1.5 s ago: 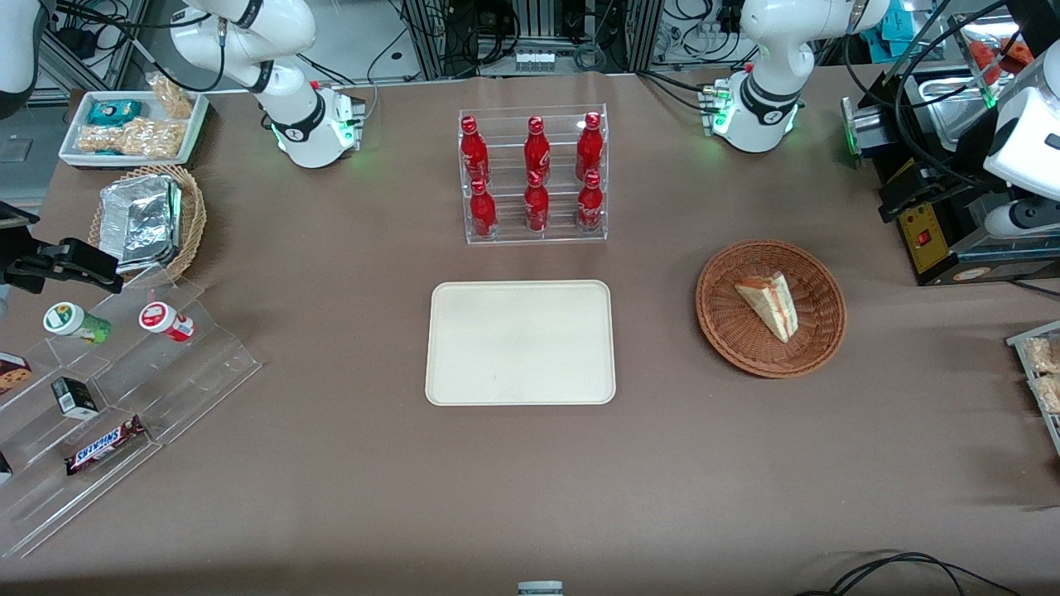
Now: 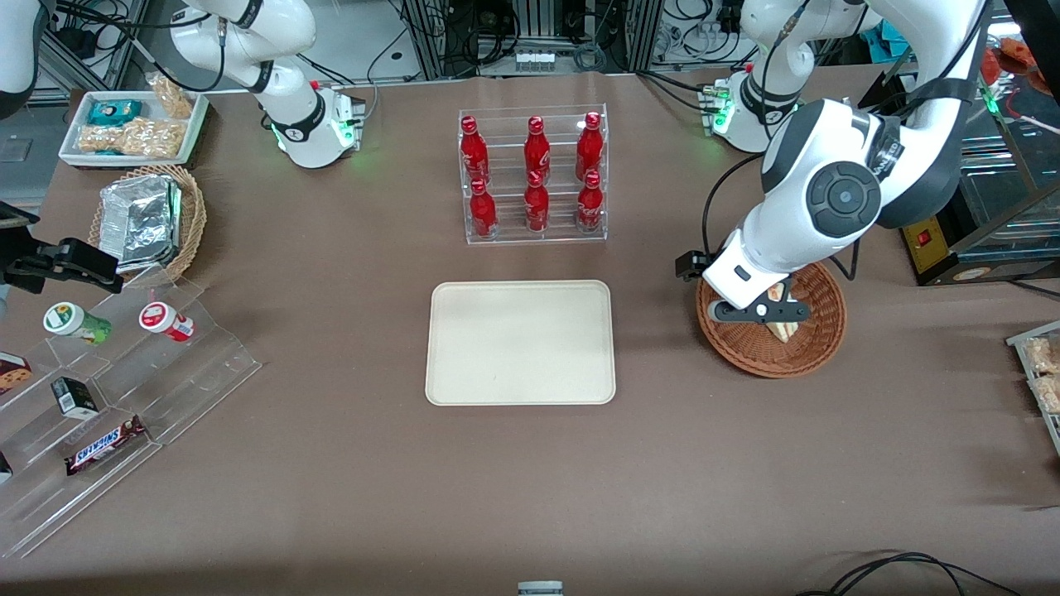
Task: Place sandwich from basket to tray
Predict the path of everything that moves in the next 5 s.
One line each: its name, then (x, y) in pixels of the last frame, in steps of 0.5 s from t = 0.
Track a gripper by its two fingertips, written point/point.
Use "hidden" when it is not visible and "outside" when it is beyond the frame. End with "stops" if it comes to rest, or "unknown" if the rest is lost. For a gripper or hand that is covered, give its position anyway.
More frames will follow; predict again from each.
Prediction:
triangular sandwich: (770, 305) (770, 305) (770, 305) (770, 305) (770, 305) (764, 320) (690, 333) (589, 345) (534, 350) (529, 349) (523, 348)
right gripper: (679, 258)/(681, 275) (735, 273)/(739, 288) (769, 286)/(776, 300) (761, 296)/(771, 312) (757, 300)/(767, 316) (752, 303)/(760, 317) (679, 319)/(691, 328) (578, 340)/(597, 343) (526, 349)/(549, 350) stops

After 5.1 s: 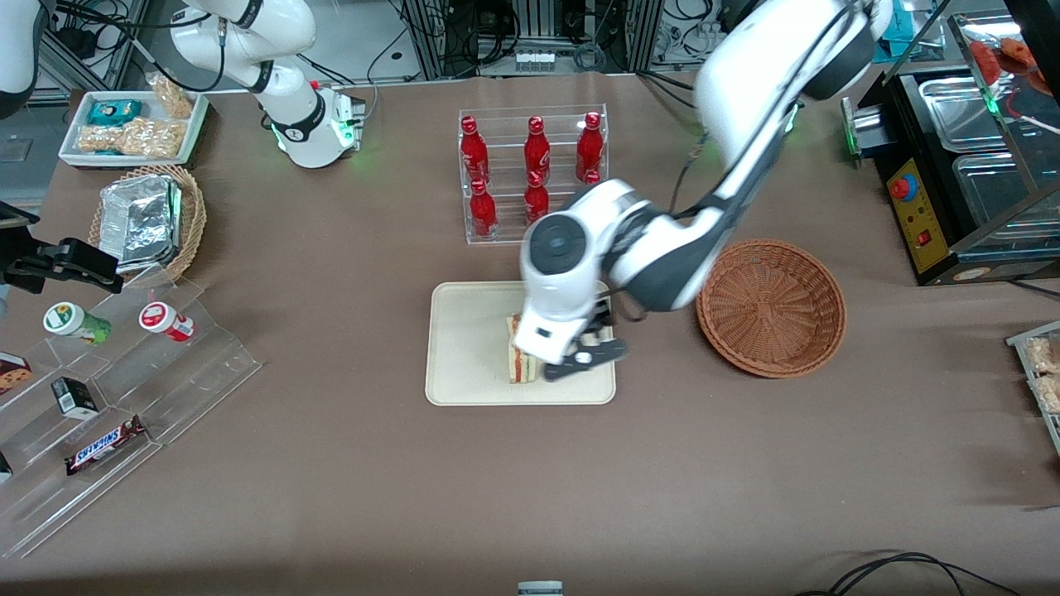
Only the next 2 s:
right gripper: (523, 341)/(553, 346) (682, 302)/(694, 315) (776, 266)/(781, 284) (830, 232)/(833, 252) (884, 198)/(886, 220)

